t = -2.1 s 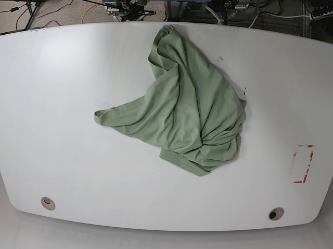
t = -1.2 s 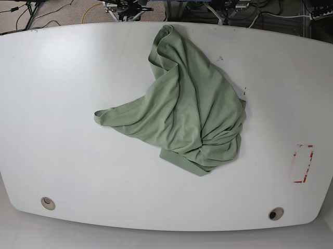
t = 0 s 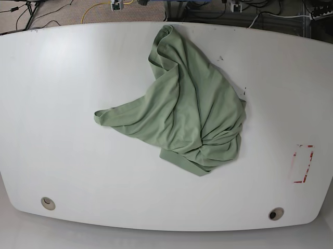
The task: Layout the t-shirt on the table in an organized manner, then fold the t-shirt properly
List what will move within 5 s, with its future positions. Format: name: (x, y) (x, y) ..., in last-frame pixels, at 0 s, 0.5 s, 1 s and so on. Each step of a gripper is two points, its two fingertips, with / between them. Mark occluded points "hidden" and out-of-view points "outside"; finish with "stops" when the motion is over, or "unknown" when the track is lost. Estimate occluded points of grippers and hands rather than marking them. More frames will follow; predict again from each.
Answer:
robot's left gripper: (233, 5)/(227, 5) (241, 1)/(234, 0) outside (265, 0)/outside (276, 13)/(268, 12) (294, 34)/(285, 34) (297, 46)/(288, 46) (295, 55)/(286, 55) (301, 64)/(281, 64) stops
robot's right gripper: outside outside outside outside outside (114, 14)/(111, 14) (113, 37)/(109, 37) (111, 70)/(108, 70) (114, 107)/(96, 110) (113, 131)/(86, 135) (118, 124)/(94, 128)

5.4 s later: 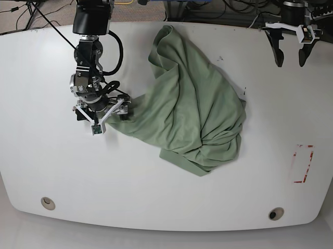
green t-shirt: (186, 110) (180, 109) (174, 108) (156, 119) (150, 124) (147, 126) (144, 129) (143, 129) (142, 128) (146, 139) (154, 169)
robot's left gripper: (302, 66)/(282, 66) (302, 66)/(282, 67) (297, 69)/(278, 70) (290, 98)/(272, 99) (257, 123)/(239, 122) (241, 128)/(224, 129) (223, 132)/(207, 132) (215, 136)/(206, 136) (212, 133)/(211, 133) (235, 143)/(234, 143) (271, 178)/(270, 178)
robot's right gripper: (122, 120)/(99, 121) (107, 117)/(103, 117) (94, 133)/(93, 134) (82, 163)/(81, 164) (75, 178)/(73, 178) (77, 181)/(76, 182) (81, 181)/(80, 181) (81, 180)/(80, 181) (81, 177)/(80, 177) (73, 184)/(72, 185) (58, 214)/(56, 214)

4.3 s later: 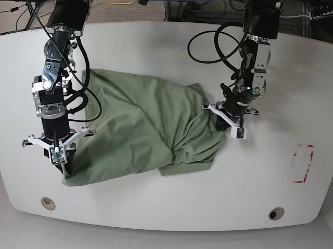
green t-shirt: (142, 128) (151, 157) (160, 187) (178, 213) (178, 173) (183, 132) (187, 112) (190, 104) stops
robot's left gripper: (220, 132)/(220, 132) (257, 164)/(257, 164) (284, 205)/(283, 205) (309, 234)/(309, 234) (304, 182)/(304, 182) (300, 126)/(300, 126) (306, 100)/(305, 100) (306, 87)/(305, 87) (307, 86)/(307, 86) (308, 86)/(307, 86) (306, 83)/(306, 83)
robot's right gripper: (69, 173)/(67, 174) (62, 199)/(60, 199) (57, 233)/(56, 233) outside (35, 196)/(34, 197) (53, 127)/(52, 127) (68, 95)/(66, 95) (75, 81)/(72, 82) (88, 79)/(66, 80) (87, 65)/(63, 67) (101, 75)/(76, 80)

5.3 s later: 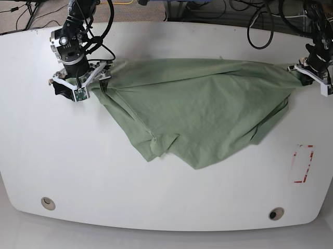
green t-shirt: (191, 102) (191, 102) (191, 102) (191, 102) (191, 102) (191, 102) (191, 102) (182, 116) (159, 145) (147, 166) (149, 180)
robot's left gripper: (307, 86)/(306, 86) (311, 85)/(301, 87) (321, 92)/(306, 96) outside/(328, 106) outside outside outside/(328, 101) (311, 95)/(296, 99) (274, 95)/(258, 96) (234, 108)/(218, 107) (196, 118)/(181, 116)
robot's right gripper: (102, 93)/(76, 99) (134, 121)/(109, 132) (170, 137)/(149, 151) (189, 150)/(170, 163) (192, 145)/(173, 156) (195, 144)/(176, 155) (187, 150)/(186, 150) (174, 178)/(173, 178) (148, 220)/(146, 221) (145, 248)/outside outside

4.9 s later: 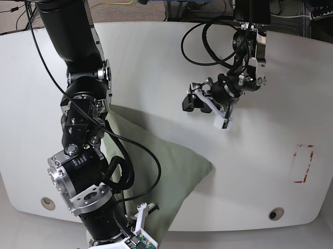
green t-shirt: (146, 179) (164, 182) (182, 186) (179, 175) (174, 177) (172, 178) (170, 178) (166, 179) (161, 181) (157, 182) (160, 183)
robot's left gripper: (203, 114)/(188, 113) (169, 126)/(154, 122) (148, 128)/(133, 122) (160, 131)/(145, 124) (150, 135)/(135, 128) (138, 128)/(134, 127) (135, 129)/(135, 129) (157, 122)/(157, 122) (175, 109)/(174, 109) (153, 125)/(143, 119) (143, 128)/(128, 121)

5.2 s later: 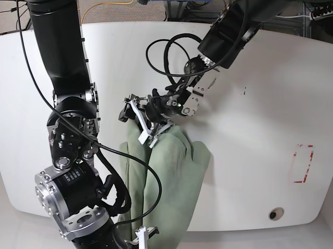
green t-shirt: (161, 184) (162, 184) (162, 184) (161, 177) (173, 174) (189, 173) (201, 198) (208, 228) (171, 191) (124, 155) (105, 141)
robot's left gripper: (139, 131)/(123, 123) (146, 136)/(131, 130) (140, 133)/(139, 132) (180, 130)/(179, 130) (226, 120)/(225, 119) (292, 143)/(291, 143) outside outside (332, 163)/(332, 163) (320, 114)/(320, 113) (283, 104)/(283, 104)
robot's right gripper: outside outside outside outside outside outside outside outside (41, 199)/(40, 199) (59, 121)/(58, 122) (64, 114)/(63, 114)

